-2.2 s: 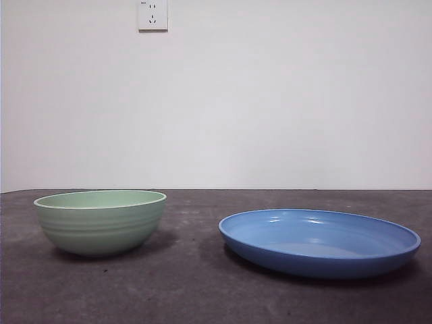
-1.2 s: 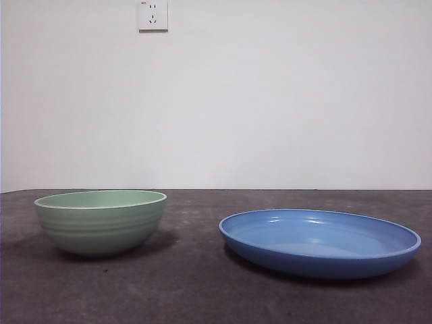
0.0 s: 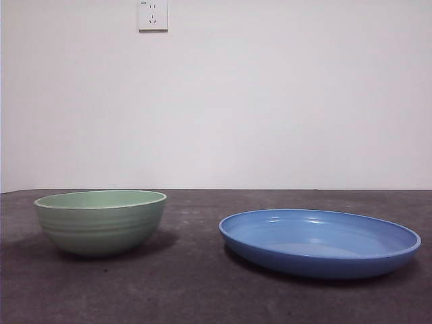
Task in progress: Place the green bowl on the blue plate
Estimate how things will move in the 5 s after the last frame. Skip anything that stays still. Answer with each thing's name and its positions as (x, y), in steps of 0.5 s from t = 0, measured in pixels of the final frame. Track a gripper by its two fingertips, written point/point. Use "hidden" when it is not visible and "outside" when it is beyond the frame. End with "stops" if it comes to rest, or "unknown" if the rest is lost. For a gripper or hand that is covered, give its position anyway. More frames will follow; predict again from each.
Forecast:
green bowl: (101, 222) (101, 222) (101, 222) (101, 222) (101, 222) (97, 218) (101, 192) (154, 159) (235, 164) (291, 189) (310, 212)
left gripper: outside outside (0, 116)/(51, 96) (2, 189)/(73, 170) (17, 222)/(72, 209) (37, 220)/(58, 215) (53, 189)/(61, 188) (106, 153)/(114, 151) (186, 160)/(194, 158) (237, 183)/(245, 181) (253, 204)/(261, 202)

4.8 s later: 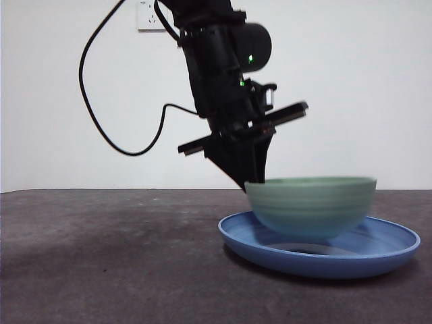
green bowl: (311, 208) (310, 220) stops
left gripper: (253, 199)/(261, 197) (253, 210)/(263, 207) (233, 135)/(292, 115) (202, 46)/(261, 7) outside outside outside outside outside outside outside
right gripper: outside outside outside outside outside outside outside outside outside (392, 82)/(431, 110) (387, 154)/(431, 182)

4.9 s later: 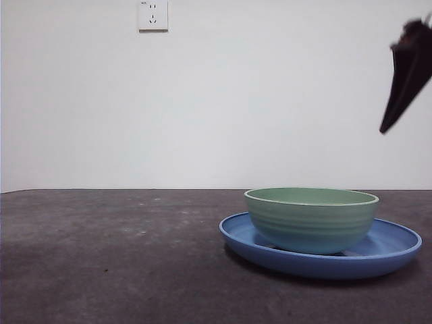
green bowl: (311, 220) (311, 220) (312, 220) (319, 219) (270, 178) (195, 199) (184, 213) (184, 219) stops
blue plate: (319, 244) (319, 244) (320, 244) (325, 244) (274, 199) (196, 224) (184, 238) (184, 242) stops
right gripper: (382, 133)/(431, 162) (395, 199)/(427, 224) (383, 228)/(407, 244) (392, 241)/(402, 249) (341, 197)/(348, 201) (272, 219)/(279, 222) (256, 215)/(276, 225) (266, 146)/(305, 168) (314, 38)/(365, 65) (358, 0)/(406, 19) outside

